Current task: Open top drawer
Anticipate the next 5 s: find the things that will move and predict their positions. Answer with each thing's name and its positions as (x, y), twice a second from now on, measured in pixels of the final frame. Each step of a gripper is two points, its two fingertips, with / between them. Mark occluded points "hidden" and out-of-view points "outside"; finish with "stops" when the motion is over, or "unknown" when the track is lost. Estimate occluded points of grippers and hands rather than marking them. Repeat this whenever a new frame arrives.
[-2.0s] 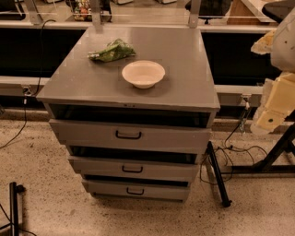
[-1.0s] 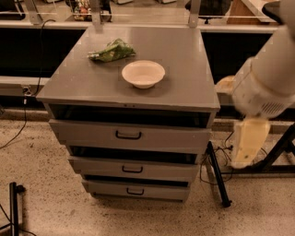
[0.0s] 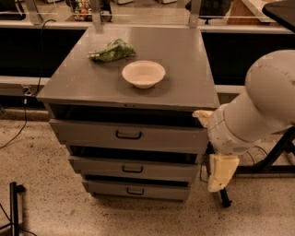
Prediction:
robot gripper: (194, 114)/(212, 190) (170, 120)/(186, 191) (158, 124)/(172, 191) (152, 127)/(163, 188) (150, 124)/(160, 183) (149, 122)/(157, 177) (148, 120)/(153, 171) (148, 120)/(153, 165) (148, 118)/(153, 165) (148, 120)/(153, 164) (147, 121)/(152, 163)

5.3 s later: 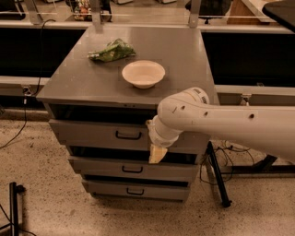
grey drawer with black handle: (130, 131) (129, 134) (129, 135) (129, 135) (129, 135) (129, 135) (129, 135) (128, 140) (127, 146) stops
robot gripper: (147, 123)/(152, 162) (148, 126)/(152, 164) (148, 127)/(152, 165) (148, 127)/(152, 166) (148, 127)/(153, 167) (148, 127)/(153, 169) (148, 128)/(152, 166) (149, 136)/(153, 167) (149, 147)/(155, 172) (148, 131)/(159, 176) (147, 125)/(160, 178)

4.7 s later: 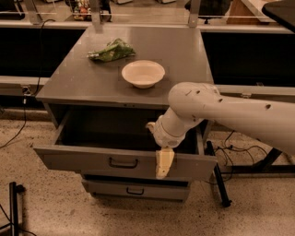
robot gripper: (147, 125)/(160, 177) (146, 125)/(159, 177) (141, 128)/(152, 166) (139, 134)/(145, 150) (146, 134)/(149, 139) (152, 132)/(155, 134) (152, 136)/(154, 138) (153, 142)/(155, 144) (149, 145)/(151, 148) (144, 149)/(147, 152) (140, 153)/(143, 156)

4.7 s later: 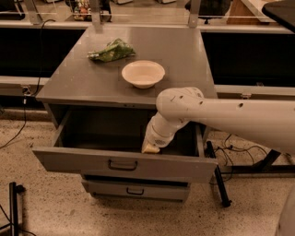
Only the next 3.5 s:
grey drawer with black handle: (127, 148) (126, 151) (126, 153) (125, 154) (125, 154) (125, 156) (124, 162) (123, 167)
robot gripper: (142, 151)/(145, 153) (139, 155)/(142, 158) (137, 158)/(141, 161) (134, 159)/(138, 162) (130, 159)/(133, 162) (127, 162)/(130, 165) (122, 173)/(125, 176) (118, 181)/(121, 185)

